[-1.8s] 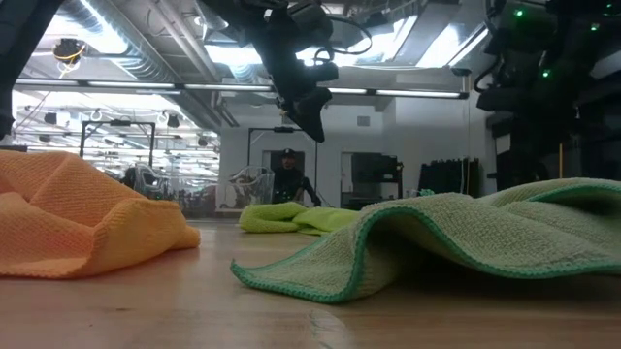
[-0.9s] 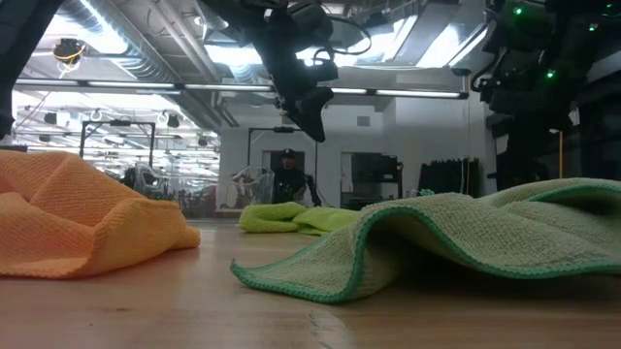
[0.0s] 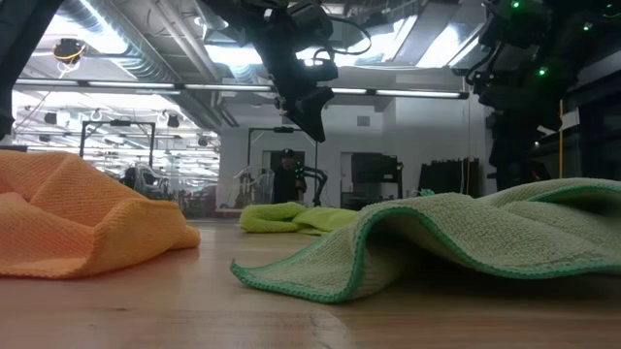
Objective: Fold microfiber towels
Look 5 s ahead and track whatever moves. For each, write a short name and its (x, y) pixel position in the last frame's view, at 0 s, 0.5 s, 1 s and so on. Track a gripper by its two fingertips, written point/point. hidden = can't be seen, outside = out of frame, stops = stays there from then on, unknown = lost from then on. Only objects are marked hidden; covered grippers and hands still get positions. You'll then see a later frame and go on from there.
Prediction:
robot's right gripper: (492, 166)/(493, 166) (479, 161)/(487, 162) (480, 163)/(496, 166) (503, 175)/(501, 176) (521, 174)/(510, 172) (542, 219)/(526, 202) (538, 226)/(524, 206) (519, 235)/(503, 213) (518, 235)/(504, 221) (515, 226)/(508, 220) (502, 218)/(502, 218)

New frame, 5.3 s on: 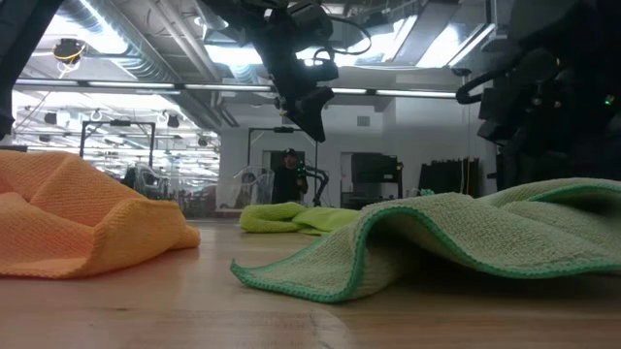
teal towel: hidden hidden hidden hidden hidden hidden hidden hidden hidden (522, 207) (500, 202)
robot's left gripper: (319, 139)/(322, 140) (319, 139)/(322, 140) (319, 139)/(322, 140) (321, 138)/(324, 139) (329, 132)/(334, 132) (331, 133)/(336, 133) stops
robot's right gripper: (507, 223)/(506, 223) (510, 218)/(502, 213) (503, 188)/(497, 184) (485, 185)/(486, 181) (496, 191)/(502, 183) (527, 211)/(553, 209) (519, 231)/(552, 236) (511, 234)/(538, 241) (521, 224)/(522, 224) (537, 192)/(537, 192) (513, 182)/(514, 182)

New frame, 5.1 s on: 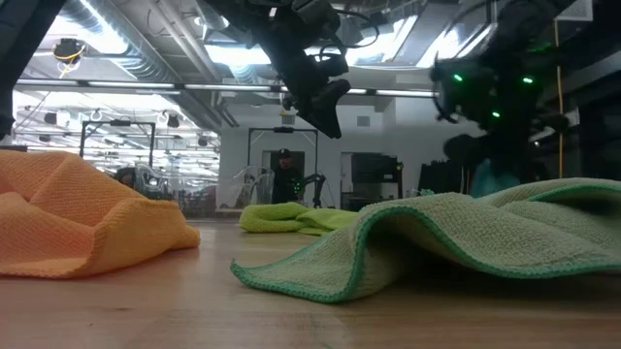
teal towel: (493, 201) (442, 203) hidden hidden hidden (412, 211) (412, 211) (412, 211) hidden hidden hidden
robot's left gripper: (334, 136)/(339, 136) (324, 141)/(327, 143) (321, 143)/(324, 144) stops
robot's right gripper: (495, 176)/(495, 176) (425, 174)/(425, 174) (394, 189)/(399, 190) (405, 167)/(416, 168) (449, 203)/(463, 203) (415, 205)/(426, 207) (382, 184)/(390, 189) (382, 179)/(391, 182) (391, 211)/(400, 213) (394, 188)/(403, 190) (418, 228)/(428, 227)

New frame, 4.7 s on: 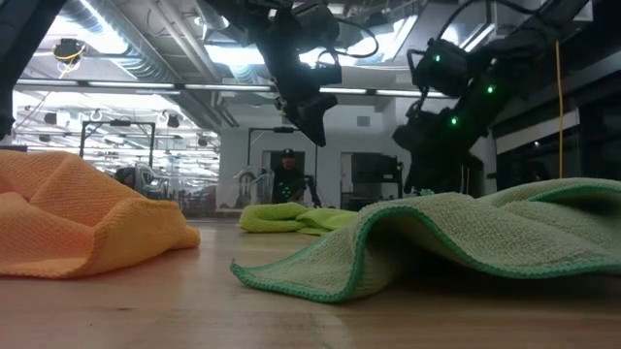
lime green towel: (303, 219) (303, 219) (303, 219) (303, 219) (303, 219) (303, 219) (305, 220) (308, 220) (316, 214) (333, 199) (355, 140)
robot's left gripper: (319, 143)/(322, 145) (319, 143)/(322, 145) (320, 143)/(323, 144) (272, 131)/(276, 133) (265, 129)/(268, 130) (250, 122)/(254, 121) (253, 115)/(258, 112) stops
robot's right gripper: (405, 196)/(414, 197) (438, 235)/(447, 232) (438, 196)/(447, 193) (425, 167)/(431, 169) (372, 141)/(375, 146) (331, 156)/(330, 161) (309, 202)/(307, 205) (327, 216)/(322, 218) (322, 214)/(322, 214) (337, 169)/(337, 169) (378, 94)/(377, 93)

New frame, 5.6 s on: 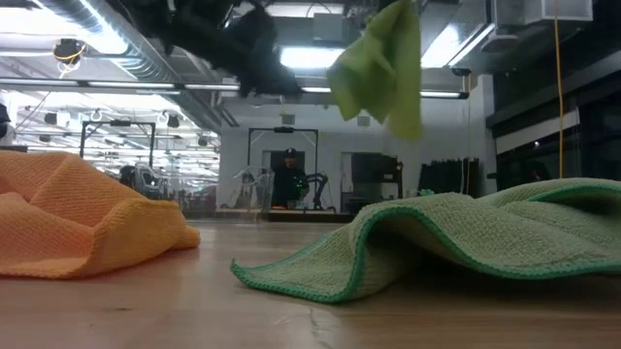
lime green towel: (382, 70) (384, 69) (382, 68) (375, 67) (367, 62) (374, 85) (369, 133) (303, 181) (296, 168) (283, 149) (277, 127)
robot's left gripper: (304, 91)/(307, 88) (320, 98)/(323, 97) (335, 108)/(339, 107) (337, 108)/(340, 106) (336, 108)/(340, 106) (332, 116)/(333, 116) (326, 121)/(326, 121) (327, 112)/(327, 112) (296, 72)/(296, 72) (301, 56)/(301, 56) outside
robot's right gripper: (380, 20)/(380, 20) (380, 17)/(380, 17) (378, 17)/(378, 17) (372, 14)/(372, 14) (363, 6)/(363, 6) (367, 6)/(367, 6) (380, 33)/(382, 36) (397, 109)/(399, 100) (465, 141)/(471, 128) (376, 161)/(372, 166) (354, 120)/(347, 124)

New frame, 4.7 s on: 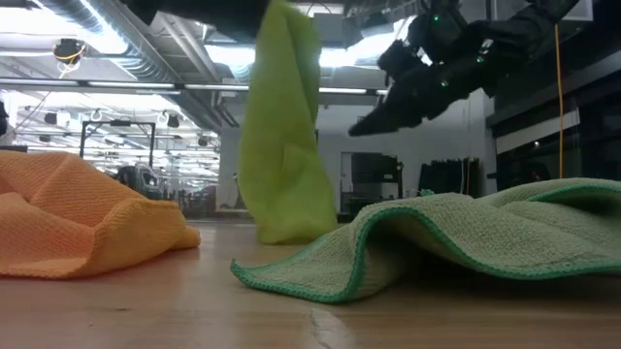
lime green towel: (283, 141) (274, 118) (292, 118) (303, 109) (305, 117) (303, 100) (313, 109) (318, 95) (332, 102) (297, 155) (277, 186)
robot's left gripper: (295, 15)/(295, 15) outside outside outside (312, 20)/(312, 20) (298, 18)/(298, 18) (292, 12)/(292, 12) outside (275, 1)/(275, 1) (265, 76)/(265, 76) (245, 125)/(245, 125)
robot's right gripper: (351, 130)/(348, 133) (371, 97)/(355, 103) (346, 149)/(332, 150) (331, 182)/(324, 179) (331, 174)/(331, 174) (341, 60)/(341, 60) (361, 80)/(361, 80) (389, 53)/(389, 53) (409, 52)/(409, 52) (362, 123)/(362, 123) (344, 158)/(344, 158)

